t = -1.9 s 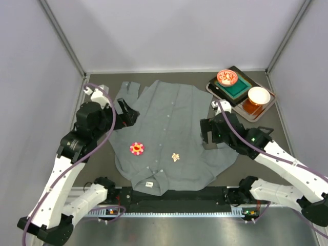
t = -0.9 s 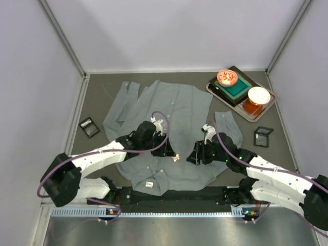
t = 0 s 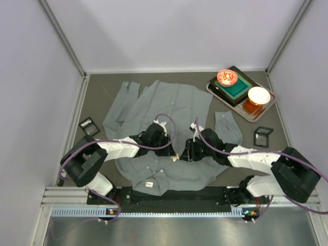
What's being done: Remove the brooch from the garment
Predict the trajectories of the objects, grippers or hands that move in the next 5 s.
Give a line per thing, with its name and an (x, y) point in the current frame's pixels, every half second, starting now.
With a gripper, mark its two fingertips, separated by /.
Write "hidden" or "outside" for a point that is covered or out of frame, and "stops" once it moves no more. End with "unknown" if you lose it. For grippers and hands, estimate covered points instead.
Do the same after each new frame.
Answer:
robot's left gripper: (173, 154)/(175, 154) (173, 155)/(174, 155) (173, 154)/(174, 154) (169, 151)/(172, 151) (170, 154)/(174, 154) (171, 155)/(173, 155) (168, 156)/(174, 156) (166, 156)/(175, 156) (171, 157)/(175, 157) (177, 159)/(178, 159) (173, 156)/(174, 156)
robot's right gripper: (180, 158)/(184, 157) (176, 157)/(181, 155) (172, 157)/(178, 156) (169, 156)/(174, 155) (170, 160)/(174, 160) (169, 160)/(173, 159) (170, 161)/(174, 161) (170, 163)/(174, 163) (174, 159)/(180, 158) (179, 151)/(181, 151) (176, 153)/(178, 153)

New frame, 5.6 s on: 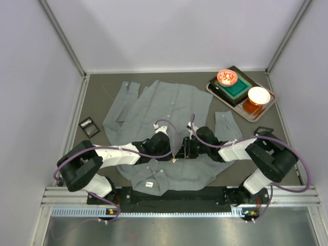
robot's left gripper: (172, 157)/(172, 157) (167, 157)/(173, 157) (166, 158)/(173, 157) (164, 158)/(174, 158) (162, 158)/(173, 159) (165, 162)/(173, 163) (178, 156)/(185, 158) (174, 154)/(182, 156) (172, 156)/(179, 158) (170, 157)/(178, 160) (173, 157)/(175, 158)
robot's right gripper: (175, 157)/(178, 157) (173, 157)/(175, 157) (172, 156)/(174, 156) (171, 155)/(173, 156) (171, 157)/(173, 158) (172, 162)/(176, 163) (184, 144)/(190, 145) (210, 141)/(217, 141) (209, 142)/(215, 143) (205, 143)/(211, 143) (193, 147)/(198, 147)

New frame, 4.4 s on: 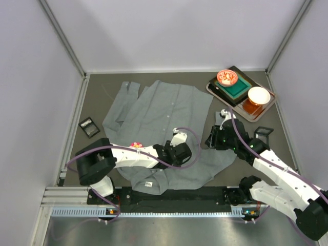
robot's left gripper: (170, 156)/(178, 159) (173, 156)/(176, 158) (173, 156)/(174, 157) (172, 157)/(172, 157) (171, 157)/(171, 157) (171, 157)/(171, 157) (171, 157)/(171, 157) (172, 158)/(172, 158) stops
robot's right gripper: (206, 142)/(212, 142) (196, 146)/(201, 146) (182, 150)/(187, 150) (178, 155)/(180, 155) (176, 157)/(176, 157) (176, 157)/(176, 157) (173, 157)/(173, 157) (173, 158)/(173, 158) (171, 159)/(171, 159) (174, 158)/(174, 158) (176, 156)/(176, 156)

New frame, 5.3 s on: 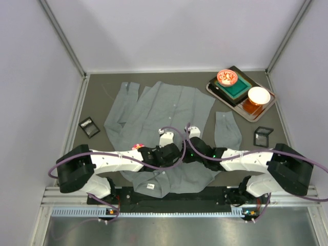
gold brooch: hidden hidden hidden hidden (175, 161) (173, 163) (171, 162) (171, 154) (173, 140) (171, 135) (170, 135)
robot's left gripper: (171, 160)/(171, 160) (172, 161)/(175, 162) (181, 162)/(189, 164) (163, 154)/(174, 155) (155, 157)/(165, 156) (154, 159)/(165, 158) (154, 158)/(165, 158) (158, 140)/(169, 140) (156, 135)/(164, 127) (164, 140)/(169, 130) (167, 136)/(168, 133)
robot's right gripper: (179, 155)/(179, 155) (182, 152)/(183, 152) (186, 152)/(192, 153) (176, 160)/(180, 160) (171, 160)/(174, 159) (174, 160)/(174, 160) (171, 167)/(171, 167) (175, 153)/(175, 153) (176, 138)/(176, 138) (172, 137)/(172, 137) (172, 136)/(172, 136)

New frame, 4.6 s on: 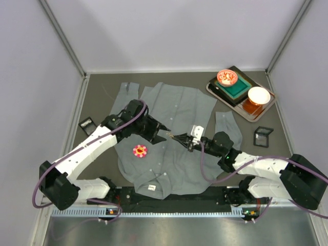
gold brooch: (170, 135) (170, 135) (169, 130) (174, 132) (177, 135) (176, 136) (177, 137) stops
robot's left gripper: (165, 139)/(169, 131) (168, 133)/(168, 133) (167, 128)/(167, 128) (173, 132)/(173, 132) (175, 133)/(175, 133) (174, 134)/(174, 134) (175, 135)/(175, 135) (175, 134)/(175, 134) stops
robot's right gripper: (172, 136)/(172, 136) (172, 137)/(172, 137) (176, 145)/(184, 137) (179, 139)/(185, 137) (178, 132)/(180, 130) (178, 131)/(179, 128) (178, 131)/(180, 126) (179, 129)/(186, 126) (176, 129)/(181, 128) stops

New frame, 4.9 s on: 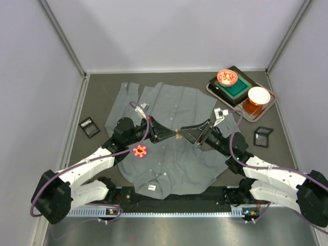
robot's right gripper: (178, 130)/(181, 128) (175, 132)/(179, 129) (173, 135)/(178, 131) (172, 138)/(178, 133) (176, 133)/(185, 127) (185, 130)/(191, 130) (185, 131)/(187, 130) (183, 130)/(184, 130) (181, 131)/(183, 131) stops

